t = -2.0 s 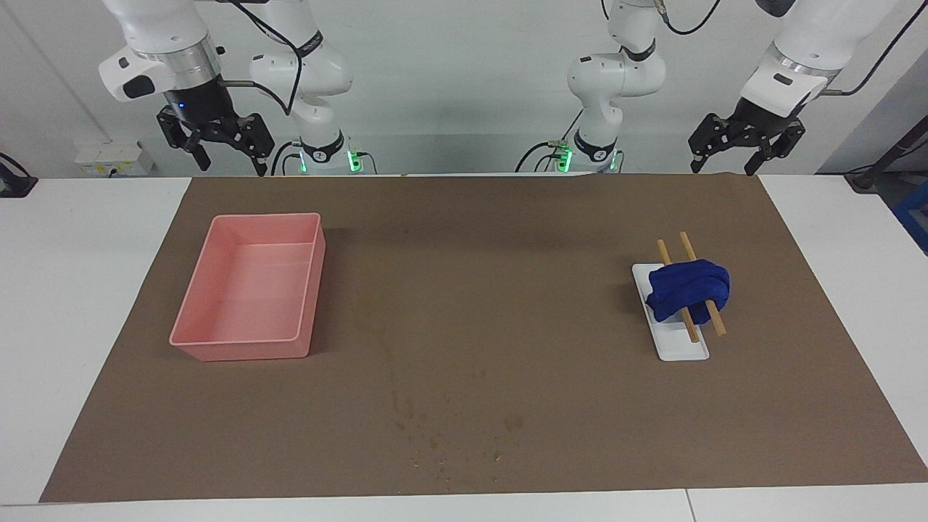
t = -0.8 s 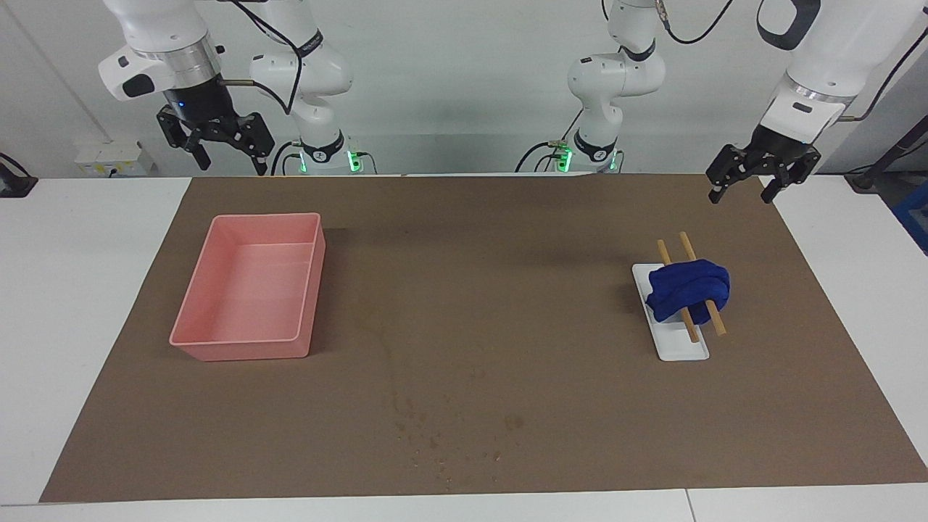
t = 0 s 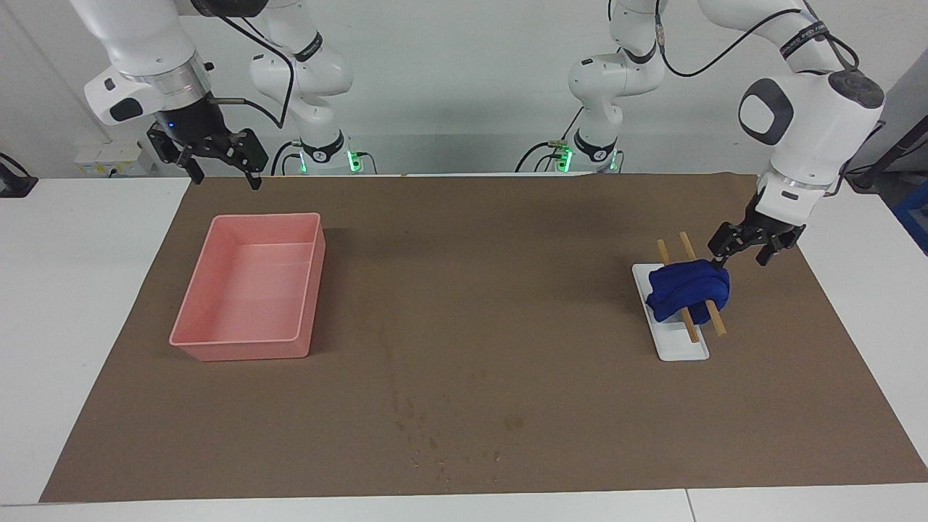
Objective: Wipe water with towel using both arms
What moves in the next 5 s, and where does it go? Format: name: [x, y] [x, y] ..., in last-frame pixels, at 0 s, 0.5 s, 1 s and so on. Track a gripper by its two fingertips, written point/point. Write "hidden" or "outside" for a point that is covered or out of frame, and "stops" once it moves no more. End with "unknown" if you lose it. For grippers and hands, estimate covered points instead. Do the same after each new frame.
blue towel: [687, 290] [687, 290] [687, 290] [687, 287] [687, 261] [597, 234] [531, 231] [494, 226] [460, 214] [442, 207] [436, 205]
robot's left gripper: [720, 268]/[762, 262] [702, 280]/[741, 274] [701, 285]/[727, 281] [710, 283]/[719, 282] [706, 252]/[711, 250] [627, 222]/[628, 218] [559, 216]/[557, 210] [520, 211]/[517, 204] [478, 199]/[475, 192] [460, 185]/[458, 177] [445, 188]/[441, 181]
robot's right gripper: [202, 180]/[256, 185] [202, 179]/[255, 185] [198, 180]/[251, 186] [200, 180]/[252, 186] [203, 179]/[256, 185] [209, 179]/[260, 184] [272, 172]/[310, 181] [348, 161]/[370, 184] [411, 164]/[412, 198] [429, 198]/[426, 234] [442, 205]/[442, 232]

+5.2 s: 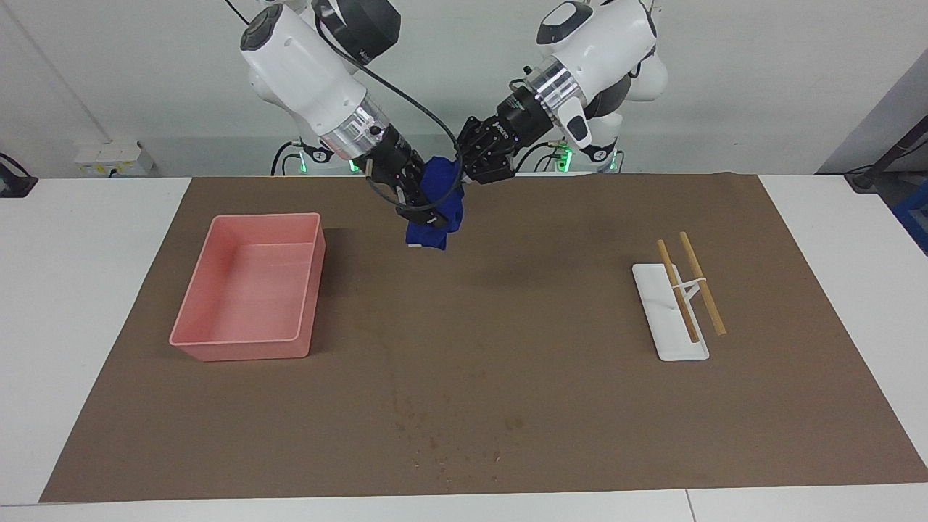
blue towel: [434, 204] [431, 207] [413, 257] [384, 326] [372, 357] [371, 357] [374, 353] [377, 348] [376, 333] [372, 299] [384, 275]
robot's left gripper: [447, 188]/[443, 181] [452, 191]/[443, 176] [529, 227]/[507, 199] [584, 239]/[599, 221] [627, 222]/[672, 214] [665, 195]/[715, 193] stops
robot's right gripper: [443, 213]/[443, 225] [440, 220]/[440, 225] [424, 250]/[426, 253] [393, 338]/[399, 339] [377, 360]/[382, 360] [378, 347]/[383, 347] [351, 354]/[386, 350] [354, 366]/[390, 361] [366, 350]/[376, 349] [355, 310]/[362, 310] [369, 280]/[376, 281]

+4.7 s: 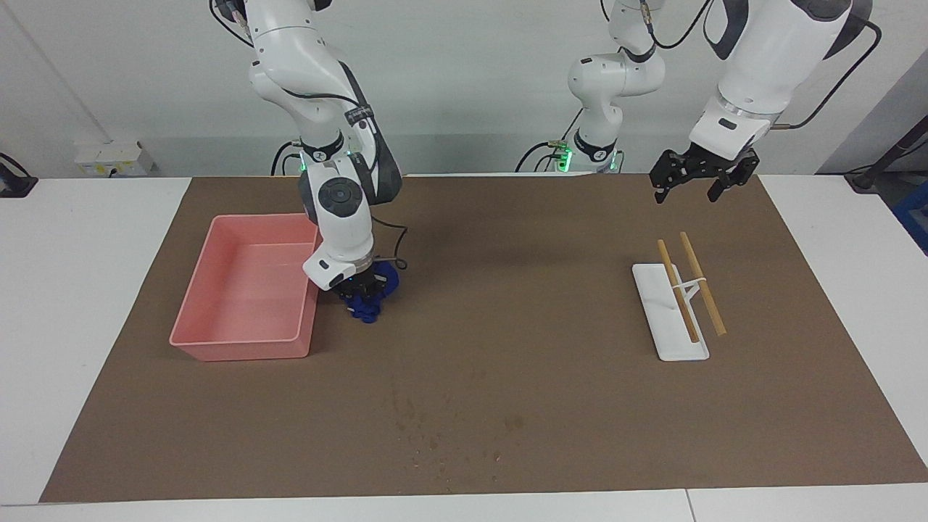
blue towel: [371, 290] [390, 268] [374, 243] [331, 226] [284, 235] [281, 255] [275, 263] [278, 276] stops
robot's left gripper: [661, 200]/[710, 198] [661, 200]/[710, 198] [661, 200]/[710, 198] [674, 196]/[722, 193] [692, 179]/[741, 179] stops
robot's right gripper: [356, 301]/[363, 301] [381, 275]/[388, 276] [388, 255]/[395, 256] [311, 221]/[319, 222] [266, 242]/[273, 242] [273, 267]/[280, 267] [264, 269]/[271, 268] [233, 265]/[267, 264] [213, 235]/[262, 239] [194, 195]/[247, 200] [202, 186]/[254, 190]

